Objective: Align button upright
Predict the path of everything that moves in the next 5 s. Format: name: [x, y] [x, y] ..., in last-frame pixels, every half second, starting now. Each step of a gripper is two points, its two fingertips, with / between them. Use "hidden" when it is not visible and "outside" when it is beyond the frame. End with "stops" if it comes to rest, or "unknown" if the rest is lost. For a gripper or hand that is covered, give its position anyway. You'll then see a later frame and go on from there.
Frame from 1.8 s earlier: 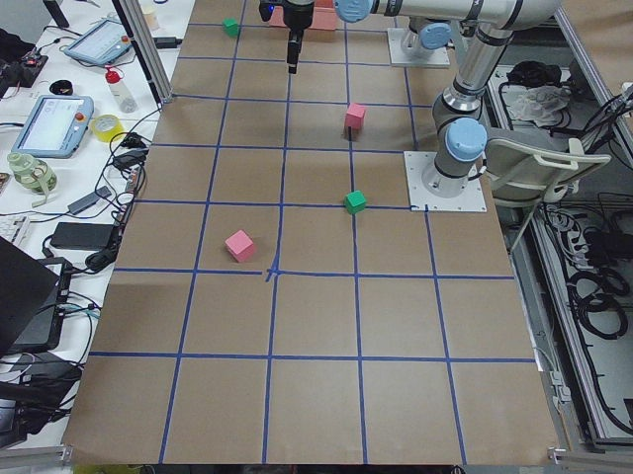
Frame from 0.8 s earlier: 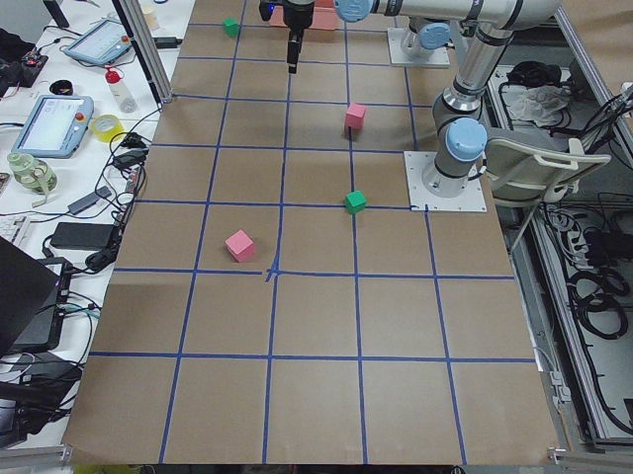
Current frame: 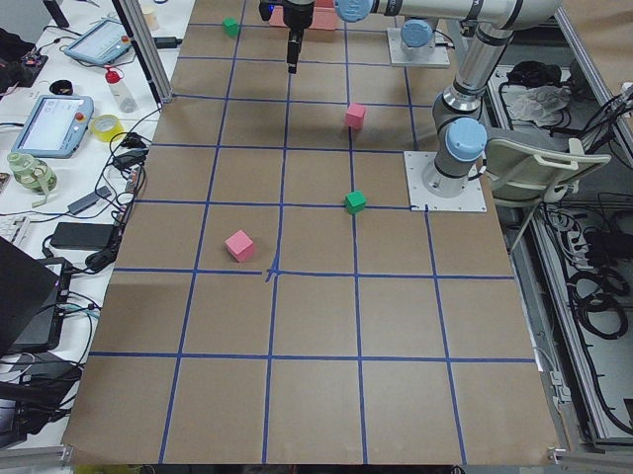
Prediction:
robot's right gripper: outside outside outside [298, 3]/outside [296, 6]/outside [295, 10]/outside [296, 12]/[298, 1] [297, 13]/[299, 1] [299, 15]/[301, 5] [299, 14]/[300, 6] [298, 10]/[298, 5]

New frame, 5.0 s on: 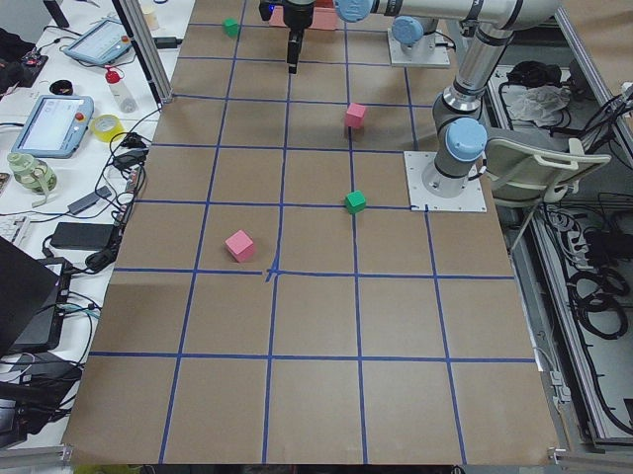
yellow-capped black push button: hidden hidden hidden hidden [275, 48] [282, 77] [289, 92] [293, 96] [294, 99] stops
robot's right gripper: [298, 10]/[298, 5] outside outside outside [272, 42]/[273, 36] [279, 85]/[280, 79] [287, 97]/[287, 91] [290, 100]/[291, 94] [291, 103]/[292, 96] [292, 104]/[292, 98] [289, 100]/[289, 87]

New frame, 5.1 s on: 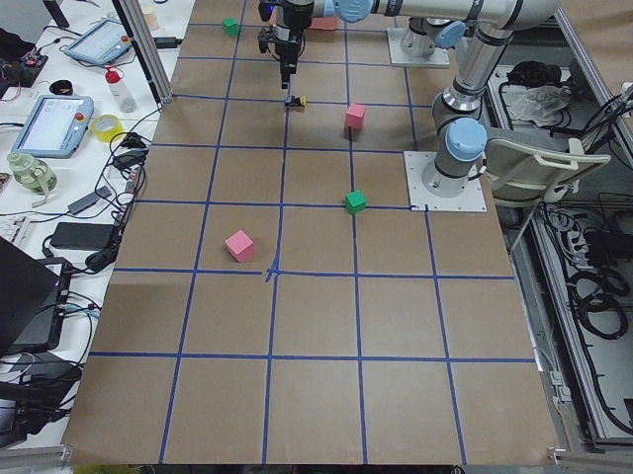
yellow-capped black push button: [295, 102] [295, 102] [295, 102] [295, 102] [295, 102] [295, 102] [295, 102] [295, 102] [286, 97] [277, 91] [281, 89]
robot's left gripper: [292, 74]/[296, 55] [291, 74]/[295, 54] [296, 77]/[299, 58] [297, 84]/[298, 65] [300, 98]/[301, 79] [299, 106]/[299, 87] [301, 110]/[302, 93] [303, 110]/[304, 96] [299, 103]/[300, 96] [284, 96]/[285, 89] [290, 86]/[287, 79]
robot's right gripper: [286, 91]/[286, 77] [289, 30]/[288, 17] outside outside outside outside stops

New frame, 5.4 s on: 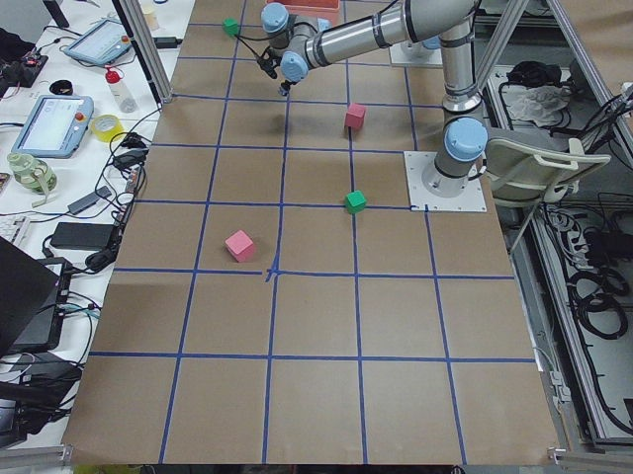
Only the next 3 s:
robot's left gripper: [296, 84]/[289, 77] [295, 84]/[287, 79] [296, 89]/[287, 85] [294, 89]/[278, 80] [288, 77]/[271, 60] [292, 70]/[283, 49] [286, 62]/[288, 43]

